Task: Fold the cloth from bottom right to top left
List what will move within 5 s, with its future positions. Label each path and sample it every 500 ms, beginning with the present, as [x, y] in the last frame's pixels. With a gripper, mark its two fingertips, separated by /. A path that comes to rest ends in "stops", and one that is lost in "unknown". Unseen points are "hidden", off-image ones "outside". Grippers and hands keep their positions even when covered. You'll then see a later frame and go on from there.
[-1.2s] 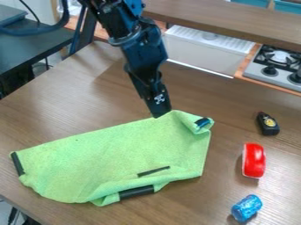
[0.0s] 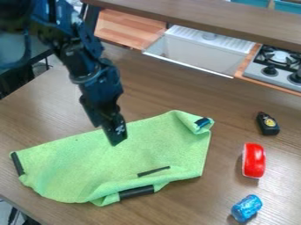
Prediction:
green cloth with black tape: [121, 159] [124, 157] [134, 148] [152, 128] [155, 126] [146, 147] [137, 168] [135, 174] stops
red and white toy sushi: [254, 161] [254, 161] [254, 161] [254, 161] [254, 163] [256, 169] [258, 175] [259, 177] stops
black robot gripper: [117, 144]/[98, 126] [112, 161]/[96, 141] [119, 159]/[104, 140] [140, 128]/[124, 114] [146, 120]/[128, 108] [135, 142]/[119, 127] [124, 164]/[111, 146] [129, 155]/[113, 137] [140, 124]/[120, 109] [133, 102]/[111, 91] [116, 115]/[93, 103]

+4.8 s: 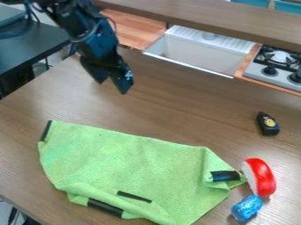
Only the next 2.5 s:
green cloth with black tape: [137, 172] [137, 172] [140, 168] [146, 155] [138, 137] [138, 137]
black robot gripper: [124, 93]/[101, 84] [109, 145]/[86, 131] [116, 164]/[90, 152] [126, 142]/[98, 134] [123, 122]/[95, 119] [121, 107]/[91, 105]

